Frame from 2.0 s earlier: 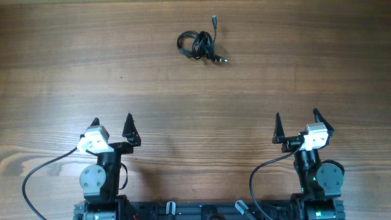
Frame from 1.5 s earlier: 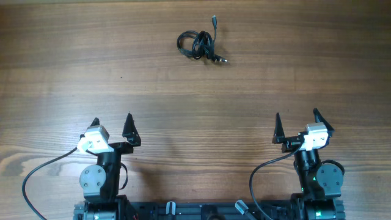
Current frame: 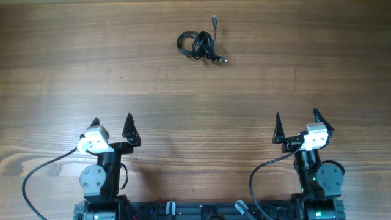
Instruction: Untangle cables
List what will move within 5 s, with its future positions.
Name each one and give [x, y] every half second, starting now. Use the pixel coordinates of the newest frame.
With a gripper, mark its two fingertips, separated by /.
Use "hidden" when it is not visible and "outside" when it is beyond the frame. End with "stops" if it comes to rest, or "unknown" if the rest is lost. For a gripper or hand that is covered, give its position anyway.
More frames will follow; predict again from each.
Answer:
robot's left gripper: [98, 118]/[129, 114] [98, 118]/[129, 114] [91, 115]/[122, 110] [82, 108]/[123, 116] [63, 104]/[106, 104] [84, 74]/[121, 64] [122, 81]/[122, 81] [143, 80]/[144, 80] [170, 87]/[170, 87] [169, 80]/[169, 80] [150, 67]/[150, 67]
robot's right gripper: [278, 114]/[313, 109] [278, 114]/[313, 109] [278, 114]/[313, 109] [278, 114]/[313, 109] [278, 114]/[313, 109] [278, 114]/[313, 109] [278, 114]/[313, 109] [278, 114]/[313, 109] [266, 119]/[300, 107] [273, 109]/[309, 92] [263, 68]/[292, 57]

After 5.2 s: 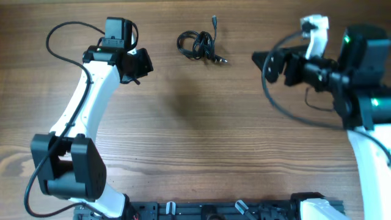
tangled black cable bundle: [200, 45] [200, 45] [200, 45] [195, 45] [195, 44] [195, 43] [195, 43] [195, 43] [194, 42] [204, 50] [214, 72]
robot's left gripper: [145, 68]/[145, 68] [136, 73]/[138, 72] [132, 75]/[142, 70] [131, 75]/[143, 69] [131, 76]/[143, 69] [130, 76]/[143, 69] [130, 76]/[144, 69] [130, 76]/[144, 68] [129, 76]/[145, 68] stops
robot's right gripper: [254, 54]/[276, 51] [226, 46]/[231, 46] [203, 46]/[219, 47] [195, 53]/[196, 53] [187, 48]/[204, 51] [191, 45]/[210, 54] [200, 41]/[218, 52] [188, 40]/[207, 52] [189, 40]/[198, 45] [206, 52]/[207, 53] [225, 73]/[226, 73]

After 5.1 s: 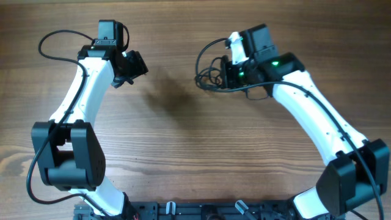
tangled black cable bundle: [216, 78] [190, 84] [186, 86] [186, 86] [181, 86] [174, 85] [169, 85] [165, 84] stops
robot's left gripper: [126, 77]/[144, 68] [126, 77]/[144, 68] [125, 78]/[145, 68] [150, 76]/[175, 70] [181, 88]/[209, 87] [158, 88]/[169, 86] [149, 96]/[158, 94] [139, 99]/[150, 96] [141, 95]/[152, 91] stops
robot's right gripper: [220, 75]/[221, 75] [188, 86]/[192, 84] [181, 82]/[205, 79] [225, 62]/[247, 72] [243, 65]/[265, 78] [233, 73]/[248, 80] [211, 83]/[213, 83] [198, 84]/[199, 84] [190, 90]/[191, 90] [173, 98]/[178, 99] [170, 97]/[174, 101]

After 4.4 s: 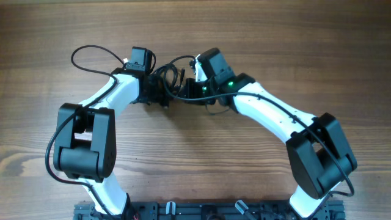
tangled black cable bundle: [165, 84] [165, 83] [166, 83] [166, 82] [165, 81] [165, 81] [165, 81] [164, 81] [165, 80] [172, 83] [172, 80]
robot's left gripper: [141, 94]/[152, 91] [141, 94]/[151, 92] [142, 94]/[151, 92] [142, 94]/[151, 91] [142, 94]/[151, 91] [142, 94]/[151, 91] [142, 94]/[151, 91] [142, 94]/[151, 91] [142, 94]/[151, 91] [149, 94]/[158, 92] [143, 93]/[156, 89]
robot's right gripper: [177, 96]/[180, 97] [169, 95]/[173, 98] [167, 93]/[171, 100] [168, 90]/[171, 97] [173, 88]/[174, 92] [168, 86]/[171, 93] [165, 85]/[167, 92] [164, 87]/[166, 93] [171, 86]/[171, 86] [185, 89]/[185, 89] [184, 85]/[184, 85]

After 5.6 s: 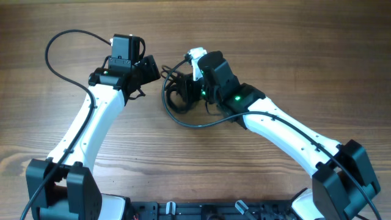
tangled black cable bundle: [180, 91] [167, 110] [161, 120] [166, 118] [168, 119] [171, 120] [173, 123] [179, 124] stops
robot's left gripper: [135, 73]/[154, 67] [132, 78]/[145, 69] [144, 77]/[155, 69] [154, 82]/[160, 74] [158, 86]/[164, 85] [158, 93]/[167, 99] [159, 100]/[163, 109] [168, 108]/[171, 117] [169, 111]/[170, 115] [170, 109]/[172, 114] [171, 106]/[174, 115]
robot's right gripper: [178, 82]/[178, 82] [172, 99]/[172, 99] [168, 110]/[168, 110] [179, 107]/[179, 107] [179, 111]/[179, 111] [180, 113]/[180, 113] [181, 115]/[181, 115] [181, 116]/[181, 116] stops

